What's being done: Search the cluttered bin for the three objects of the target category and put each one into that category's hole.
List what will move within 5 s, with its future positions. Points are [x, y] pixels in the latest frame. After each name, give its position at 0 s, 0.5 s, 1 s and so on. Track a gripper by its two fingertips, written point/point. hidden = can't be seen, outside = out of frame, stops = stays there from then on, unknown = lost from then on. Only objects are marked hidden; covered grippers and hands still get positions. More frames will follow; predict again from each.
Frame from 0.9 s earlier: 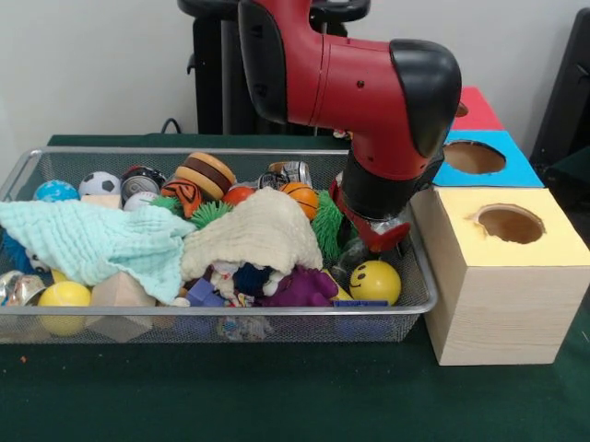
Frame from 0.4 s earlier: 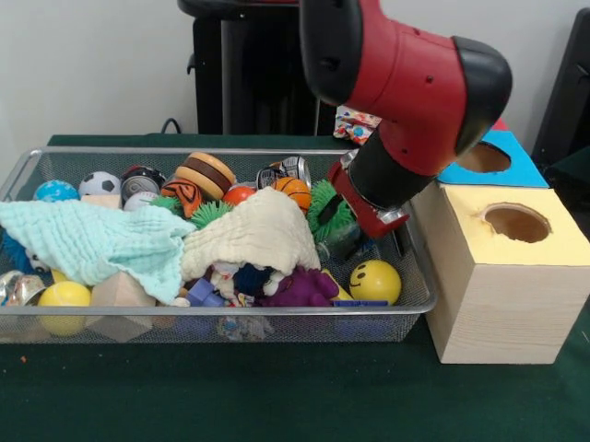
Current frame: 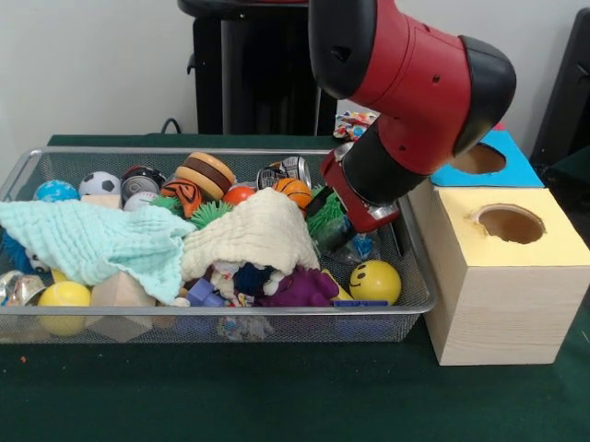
clear plastic bottle: [348, 241] [350, 245] [350, 250] [354, 249] [358, 247] stops
gripper: [326, 240]/[309, 215] [323, 248]/[307, 222] [330, 285]/[312, 260] [332, 287]/[315, 262] [331, 278]/[326, 271] [336, 276]/[336, 276] [336, 273]/[336, 273] [334, 258]/[334, 258] [336, 253]/[336, 253] [326, 265]/[326, 265] [301, 265]/[301, 265]

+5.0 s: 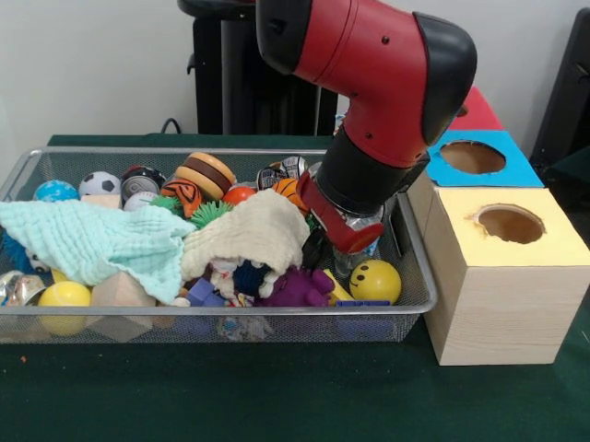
purple spiky rubber toy: [296, 297] [298, 297] [299, 297] [297, 299] [295, 304] [291, 307] [286, 308] [272, 299] [271, 294] [277, 290] [280, 289]
yellow smiley ball: [375, 284] [375, 284] [375, 284] [374, 281] [369, 281] [358, 280] [348, 280] [346, 284] [340, 293] stops
green spiky ball: [321, 215] [325, 218] [329, 218] [329, 216] [330, 215] [336, 217] [342, 219] [345, 228] [346, 232] hidden hidden
clear plastic bottle: [358, 245] [358, 245] [361, 244] [367, 241] [374, 239] [379, 237] [379, 238] [383, 245] [381, 256] stops
cream cloth: [248, 235] [251, 235] [252, 236] [252, 236] [250, 237] [241, 238] [230, 240] stops
small orange basketball: [289, 197] [291, 197] [292, 197] [292, 197] [292, 199] [291, 201] [289, 205] [291, 210] [288, 209] stops
gripper: [301, 265]/[301, 265] [311, 264]/[311, 264] [331, 280]/[331, 280] [325, 291]/[325, 291] [314, 312]/[314, 312] [310, 335]/[310, 335] [300, 328]/[300, 328] [292, 311]/[292, 311] [290, 291]/[290, 291] [310, 288]/[310, 288] [315, 290]/[315, 290]

